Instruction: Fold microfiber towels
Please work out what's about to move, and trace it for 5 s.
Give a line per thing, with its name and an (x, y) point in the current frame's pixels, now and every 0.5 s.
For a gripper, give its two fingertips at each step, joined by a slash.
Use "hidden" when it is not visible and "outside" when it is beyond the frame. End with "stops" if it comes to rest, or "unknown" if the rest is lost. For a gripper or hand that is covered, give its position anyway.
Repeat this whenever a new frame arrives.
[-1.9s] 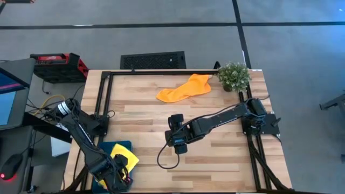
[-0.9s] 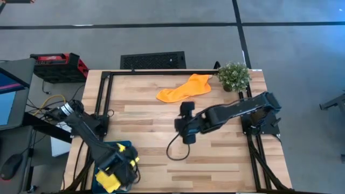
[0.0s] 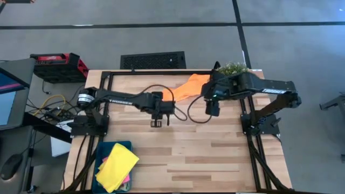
orange microfiber towel: (187, 89) (187, 89) (187, 89) (186, 89) (184, 90) (179, 93) (174, 96) (170, 99) stops
robot's left gripper: (160, 108)/(160, 113) (159, 100)/(159, 104) (158, 96)/(158, 100) (158, 97)/(157, 99) (158, 105)/(158, 105) (156, 105)/(156, 105) (154, 100)/(154, 100) (153, 93)/(153, 93) (158, 87)/(158, 87) (159, 92)/(159, 92) (158, 92)/(158, 92)
robot's right gripper: (204, 100)/(206, 90) (207, 97)/(210, 86) (207, 97)/(210, 86) (208, 97)/(211, 86) (208, 102)/(210, 91) (192, 111)/(192, 100) (177, 117)/(177, 108) (166, 123)/(166, 113) (160, 122)/(163, 112) (160, 116)/(163, 107) (162, 115)/(166, 106)

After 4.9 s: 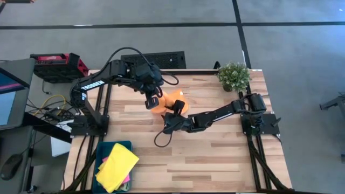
orange microfiber towel: (168, 100) (169, 100) (169, 100) (168, 101) (168, 101) (168, 101) (172, 99) (179, 96) (186, 92) (188, 94) (190, 97)
robot's left gripper: (159, 92)/(159, 92) (158, 92)/(158, 92) (157, 93)/(157, 93) (159, 92)/(159, 92) (159, 89)/(159, 89) (158, 88)/(158, 88) (152, 85)/(152, 85) (153, 85)/(153, 85) (159, 75)/(159, 75) (161, 60)/(161, 60) (159, 84)/(159, 84)
robot's right gripper: (161, 115)/(165, 107) (163, 113)/(167, 105) (166, 108)/(171, 101) (159, 119)/(162, 110) (160, 117)/(163, 109) (162, 116)/(162, 115) (178, 116)/(178, 116) (198, 99)/(198, 99) (207, 80)/(208, 80) (211, 63)/(211, 63) (209, 88)/(209, 88)

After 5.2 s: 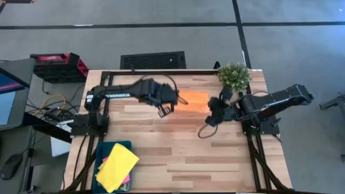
orange microfiber towel: (191, 101) (187, 113) (186, 121) (186, 117) (186, 113) (186, 111) (185, 111) stops
robot's left gripper: (159, 97)/(159, 97) (159, 125)/(159, 125) (158, 144)/(158, 144) (161, 127)/(161, 127) (160, 109)/(160, 109) (159, 103)/(159, 103) (156, 97)/(159, 100) (155, 103)/(158, 108) (151, 116)/(153, 121) (151, 119)/(153, 124) (151, 119)/(153, 124)
robot's right gripper: (208, 102)/(208, 102) (207, 129)/(207, 129) (207, 144)/(207, 143) (205, 127)/(205, 127) (204, 108)/(205, 108) (204, 107)/(205, 106) (203, 106)/(207, 102) (202, 122)/(203, 114) (206, 128)/(207, 121) (205, 126)/(206, 119) (205, 126)/(206, 119)

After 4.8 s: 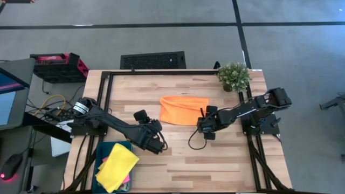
orange microfiber towel: (184, 110) (181, 110) (178, 110) (172, 110) (166, 110) (160, 110) stops
robot's right gripper: (205, 126)/(206, 119) (204, 120)/(204, 119) (186, 108)/(186, 108) (177, 105)/(177, 104) (163, 101)/(163, 100) (156, 104)/(155, 103) (152, 109)/(152, 109) (152, 110)/(150, 106) (152, 112)/(148, 104) (157, 117)/(153, 110) (180, 121)/(176, 114)

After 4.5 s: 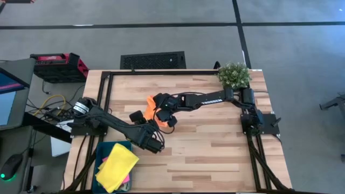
orange microfiber towel: (158, 111) (159, 111) (160, 110) (161, 110) (161, 110) (161, 110) (155, 112) (146, 117) (126, 132) (112, 145) (111, 154)
robot's left gripper: (145, 121)/(148, 126) (146, 120)/(147, 126) (154, 114)/(153, 119) (156, 117)/(155, 121) (154, 120)/(153, 124) (155, 119)/(154, 123) (153, 122)/(152, 123) (139, 124)/(139, 124) (121, 135)/(121, 135) (106, 153)/(106, 153) (104, 174)/(104, 174)
robot's right gripper: (157, 117)/(153, 110) (180, 121)/(176, 114) (194, 133)/(190, 126) (192, 133)/(189, 125) (192, 131)/(189, 123) (191, 131)/(188, 123) (191, 131)/(188, 123) (193, 131)/(190, 123) (192, 131)/(189, 123) (189, 129)/(187, 121) (185, 135)/(183, 127)

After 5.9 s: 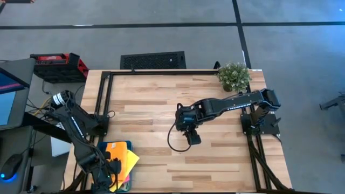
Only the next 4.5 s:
robot's left gripper: (108, 178)/(107, 182) (112, 171)/(112, 173) (126, 129)/(126, 129) (118, 109)/(118, 109) (115, 104)/(115, 104) (122, 109)/(122, 109) (130, 117)/(130, 117) stops
robot's right gripper: (184, 136)/(182, 128) (188, 133)/(185, 125) (207, 118)/(205, 114) (218, 103)/(217, 102) (213, 106)/(213, 106) (209, 110)/(209, 110) (210, 118)/(210, 117) (209, 123)/(209, 122) (209, 124)/(209, 123) (209, 126)/(208, 125)

